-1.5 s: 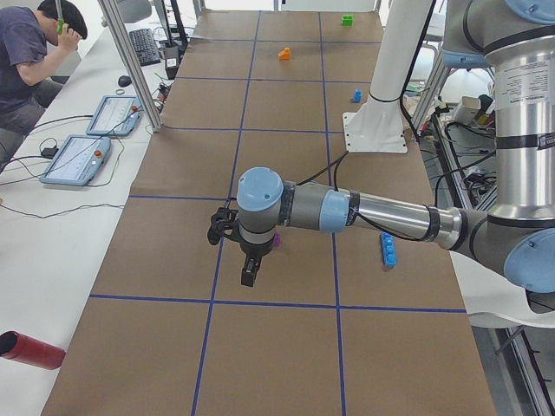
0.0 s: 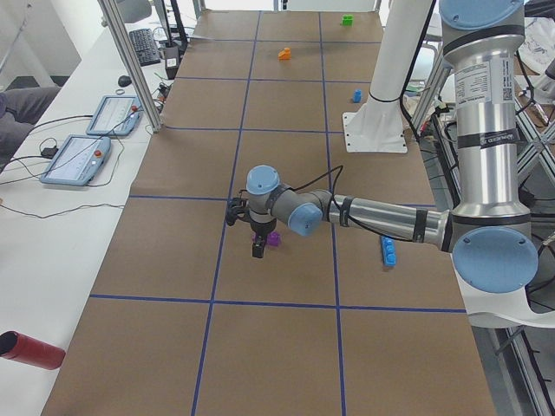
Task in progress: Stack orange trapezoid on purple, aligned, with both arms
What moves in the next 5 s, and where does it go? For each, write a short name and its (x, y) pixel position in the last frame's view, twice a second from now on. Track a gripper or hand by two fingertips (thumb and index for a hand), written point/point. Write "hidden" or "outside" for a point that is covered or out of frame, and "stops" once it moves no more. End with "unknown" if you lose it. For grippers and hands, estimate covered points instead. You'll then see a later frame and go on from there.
purple trapezoid block: (267, 235) (267, 235) (267, 235) (268, 225) (269, 188) (275, 156) (276, 135) (277, 123) stops
human hand on the left: outside outside outside (7, 94)/(12, 98) (6, 95)/(11, 99) (6, 96)/(11, 100) (5, 96)/(10, 100) (6, 92)/(11, 96) (11, 82)/(16, 86) (16, 71)/(20, 77) (17, 73)/(23, 78)
robot's left gripper: (260, 255)/(267, 233) (266, 248)/(274, 227) (267, 243)/(274, 229) (269, 231)/(272, 223) (271, 190)/(273, 183) (283, 148)/(283, 142) (280, 127)/(280, 122) (279, 123)/(279, 118) (280, 125)/(280, 120) stops

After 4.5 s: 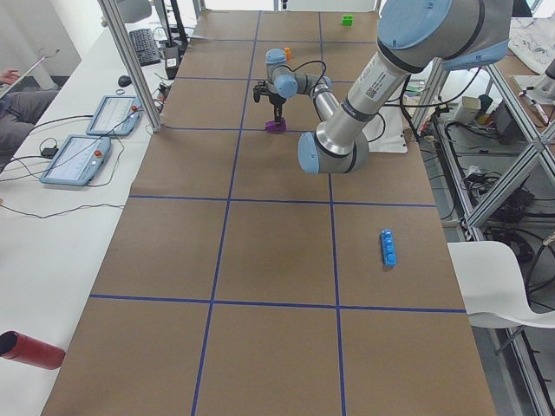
human hand on the left: (16, 71)/(20, 76) (17, 73)/(23, 78) (18, 74)/(26, 79) stops
robot's left gripper: (279, 127)/(279, 122) (280, 127)/(281, 123) (279, 127)/(280, 116) (282, 120)/(286, 106) (285, 147)/(293, 131) (279, 166)/(291, 150) (278, 169)/(290, 152) (277, 171)/(289, 154) (277, 171)/(289, 154) (275, 180)/(285, 162) (265, 194)/(276, 174)
robot's right gripper: (286, 9)/(283, 2) (286, 9)/(284, 2) (285, 9)/(283, 2) (283, 11)/(281, 4) (282, 28)/(281, 22) (283, 46)/(282, 39) (285, 54)/(283, 48) (286, 57)/(285, 51) (285, 57)/(284, 54) (276, 56)/(276, 54) (274, 70)/(274, 67)

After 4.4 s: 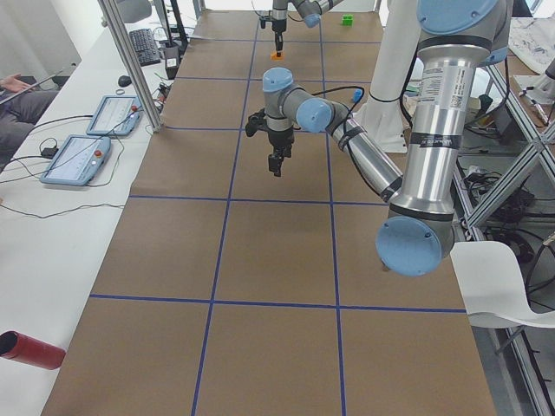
robot's left gripper: (277, 176)/(287, 158) (266, 190)/(276, 171) (266, 197)/(277, 176) (266, 199)/(277, 178) stops
robot's right gripper: (279, 56)/(278, 54) (274, 65)/(274, 62) (277, 88)/(278, 84) (278, 110)/(279, 105) (280, 115)/(281, 111) (279, 116)/(281, 112) (279, 117)/(280, 112) (278, 117)/(280, 112) (278, 118)/(280, 113) (278, 120)/(279, 116) (279, 123)/(280, 118)

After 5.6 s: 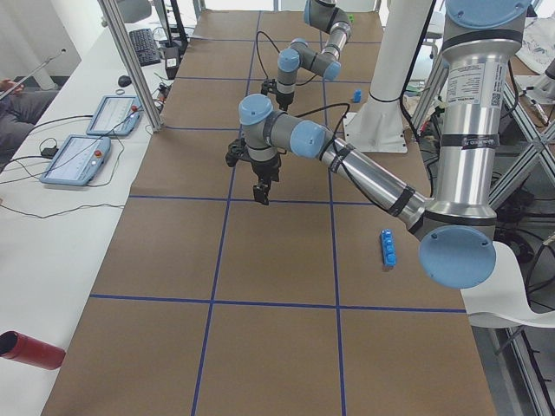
robot's left gripper: (266, 203)/(276, 182) (265, 203)/(276, 182) (265, 207)/(275, 186) (250, 235)/(263, 212) (250, 267)/(262, 240) (248, 287)/(259, 258) (251, 301)/(262, 271) (250, 297)/(259, 267) stops
robot's right gripper: (280, 124)/(281, 119) (279, 126)/(282, 114) (269, 115)/(274, 104) (261, 89)/(264, 78) (260, 52)/(260, 42) (268, 22)/(264, 13) (279, 7)/outside (285, 5)/outside stops

